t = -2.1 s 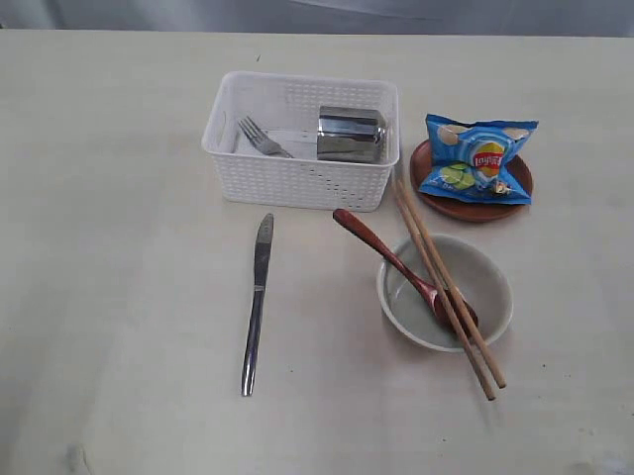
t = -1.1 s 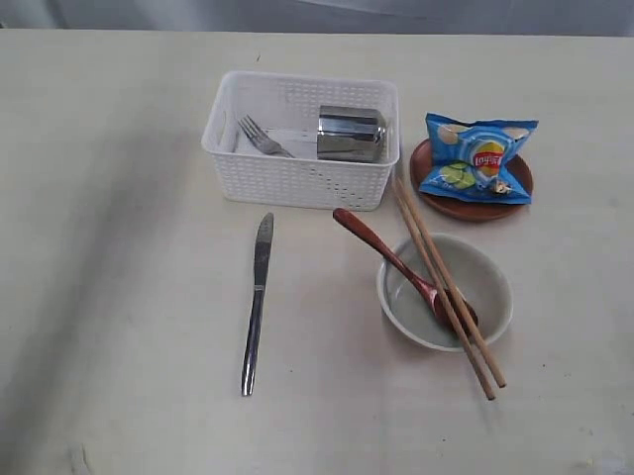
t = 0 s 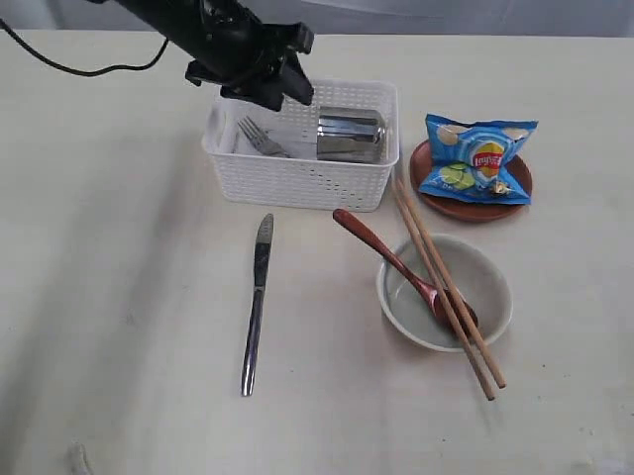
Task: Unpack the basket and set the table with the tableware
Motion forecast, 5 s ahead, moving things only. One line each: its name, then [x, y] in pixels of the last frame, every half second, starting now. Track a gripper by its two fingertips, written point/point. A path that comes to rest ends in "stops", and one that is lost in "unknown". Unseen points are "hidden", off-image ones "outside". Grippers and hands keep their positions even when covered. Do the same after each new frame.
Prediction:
white plastic basket: [302, 142] [302, 142] [298, 139] [249, 116] [218, 114] [216, 116] [216, 116] [217, 114] [226, 109] stops
steel cup: [351, 135] [351, 135] [345, 132] [295, 114] [269, 108] [267, 108] [267, 108] [266, 106] [263, 101] [246, 50] [273, 30]
steel fork: [299, 160] [299, 160] [294, 157] [247, 135] [223, 133] [222, 135] [222, 135] [224, 133] [230, 128] stops
robot's left gripper: [286, 100]/[316, 93] [184, 97]/[227, 100] [224, 130]/[233, 130] [193, 104]/[194, 104] [140, 104]/[157, 103] [131, 37]/[170, 33] [231, 75]/[256, 59] [245, 109]/[272, 102] [280, 94]/[283, 93] [261, 39]/[264, 39] [281, 39]/[283, 42]

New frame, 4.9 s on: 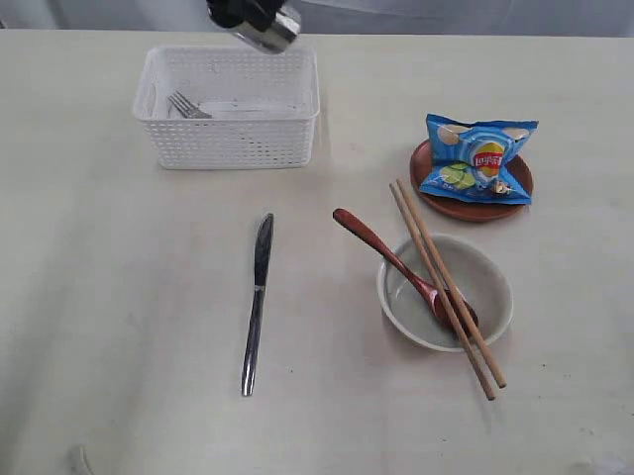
steel cup: [260, 22] [364, 87] [350, 129] [332, 152] [328, 167] [325, 176] stops
steel fork: [232, 127] [232, 127] [232, 127] [232, 127] [232, 127] [232, 127] [232, 127] [232, 127] [231, 127] [228, 132] [224, 137]
robot's left gripper: [270, 21]/[272, 23] [361, 90]/[361, 93] [340, 142]/[339, 145] [328, 172]/[327, 175] [318, 192]/[317, 195] [323, 187]/[322, 195] [320, 138]/[316, 187] [235, 27]/[265, 46] [234, 85]/[261, 83] [184, 104]/[197, 126] [213, 70]/[205, 99]

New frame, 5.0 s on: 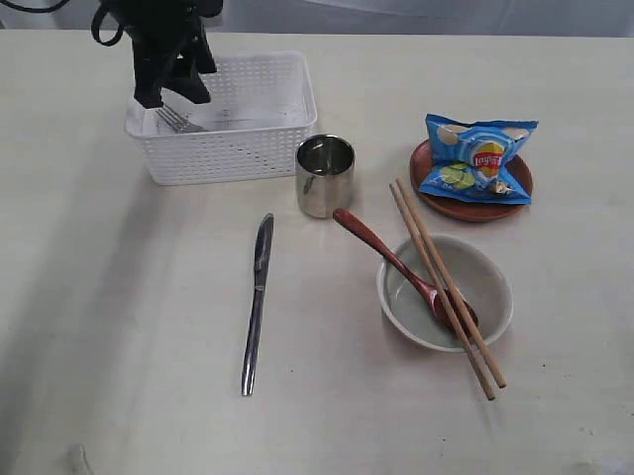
white plastic basket: [224, 117] [223, 119] [220, 114] [215, 94] [203, 93] [182, 102] [150, 125] [124, 154] stops
steel fork: [224, 137] [222, 142] [219, 140] [213, 122] [200, 120] [179, 128] [144, 153] [135, 182] stops
robot's left gripper: [211, 72]/[204, 102] [215, 125]/[202, 157] [214, 155]/[210, 162] [204, 133]/[203, 139] [155, 111]/[153, 117] [116, 122]/[116, 125] [104, 190]/[104, 191] [131, 119]/[133, 123] [129, 147]/[140, 169] [136, 165]/[142, 189] [141, 175]/[141, 175]

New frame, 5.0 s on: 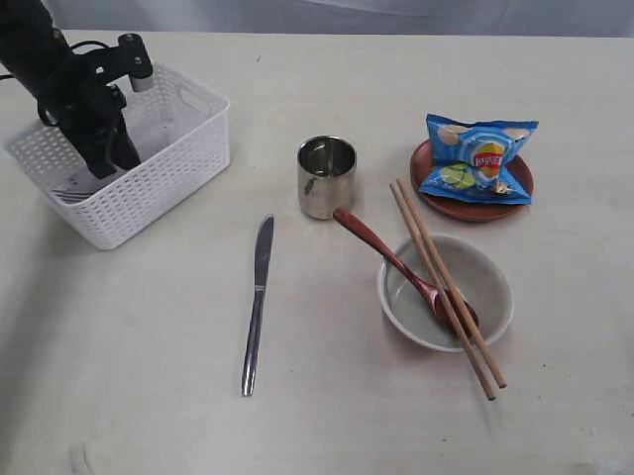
steel fork: [134, 180] [137, 186] [135, 187] [130, 185] [129, 182] [129, 182] [120, 173] [105, 125] [101, 74] [137, 95] [230, 204]
robot's left gripper: [141, 175]/[141, 175] [141, 164]/[143, 183] [159, 176]/[152, 196] [153, 191]/[147, 213] [151, 181]/[151, 182] [145, 147]/[145, 147] [159, 165]/[159, 171] [146, 124]/[147, 129] [122, 61]/[121, 66] [154, 108]/[151, 114] [254, 240]/[248, 243]

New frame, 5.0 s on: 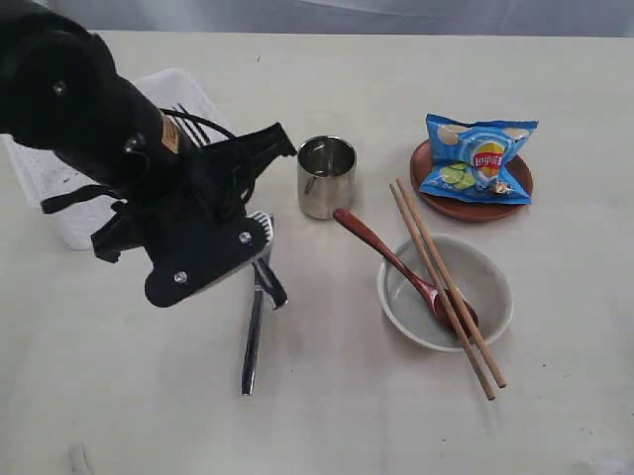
steel fork: [228, 201] [254, 243] [280, 285] [296, 310] [296, 311] [303, 316] [309, 320] stops
robot's left gripper: [248, 233]/[243, 236] [289, 311]/[283, 312] [306, 340]/[300, 341] [307, 339]/[301, 340] [307, 339]/[301, 340] [317, 336]/[291, 343] [337, 320]/[287, 343] [244, 265]/[244, 268] [195, 300]/[201, 302] [189, 294]/[194, 295] [193, 311]/[193, 311]
robot's right gripper: outside outside outside outside outside outside outside outside [438, 336]/[439, 336] [353, 461]/[354, 461] [352, 459]/[353, 459]

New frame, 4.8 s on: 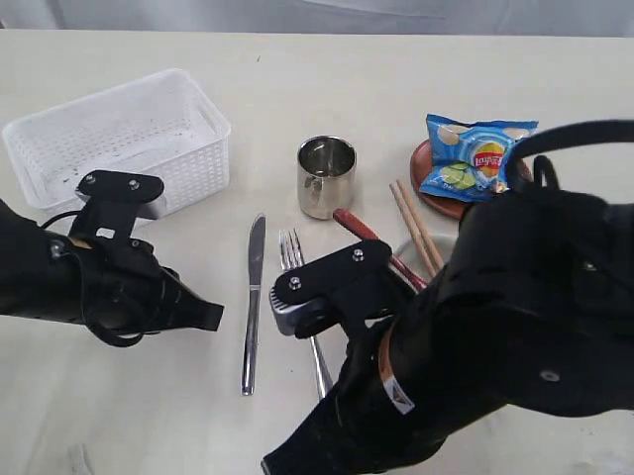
robot's left gripper: [193, 309]/[194, 309] [194, 314]/[194, 314] [194, 319]/[194, 319] [200, 304]/[200, 304] [246, 266]/[246, 266] [268, 253]/[268, 253] [264, 274]/[264, 274] [207, 261]/[207, 261] [224, 241]/[224, 241] [252, 273]/[252, 273] [228, 339]/[228, 339]
robot's right gripper: [353, 440]/[353, 440] [332, 464]/[333, 463] [327, 459]/[327, 458] [307, 405]/[308, 405] [311, 397]/[311, 397] [323, 407]/[323, 406] stops

